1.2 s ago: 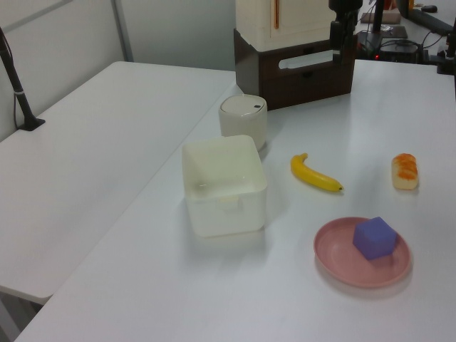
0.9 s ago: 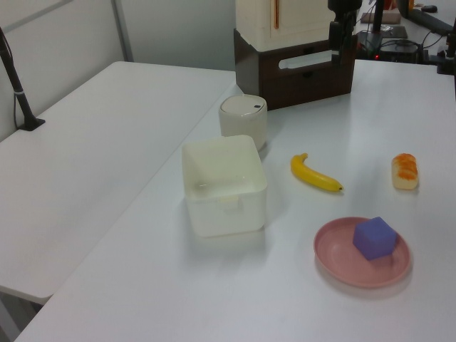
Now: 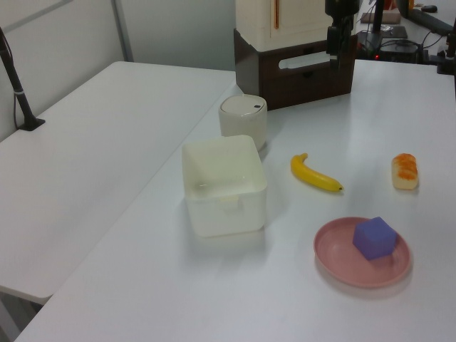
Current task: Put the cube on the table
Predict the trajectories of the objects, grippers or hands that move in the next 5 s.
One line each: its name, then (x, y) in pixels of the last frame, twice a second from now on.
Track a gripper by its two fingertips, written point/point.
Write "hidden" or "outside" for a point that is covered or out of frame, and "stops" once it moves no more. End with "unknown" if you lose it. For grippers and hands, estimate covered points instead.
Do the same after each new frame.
purple cube: (375, 238) (375, 238) (375, 238) (375, 238) (375, 238) (374, 238) (371, 226) (357, 183) (338, 140) (326, 129) (318, 130)
gripper: (344, 52)/(334, 67) (336, 57)/(328, 74) (329, 79)/(328, 98) (350, 147)/(363, 172) (357, 199)/(375, 225) (366, 216)/(388, 242) (369, 225)/(383, 240) (350, 172)/(359, 184) (339, 125)/(342, 134) (339, 104)/(340, 117) (335, 81)/(332, 96)

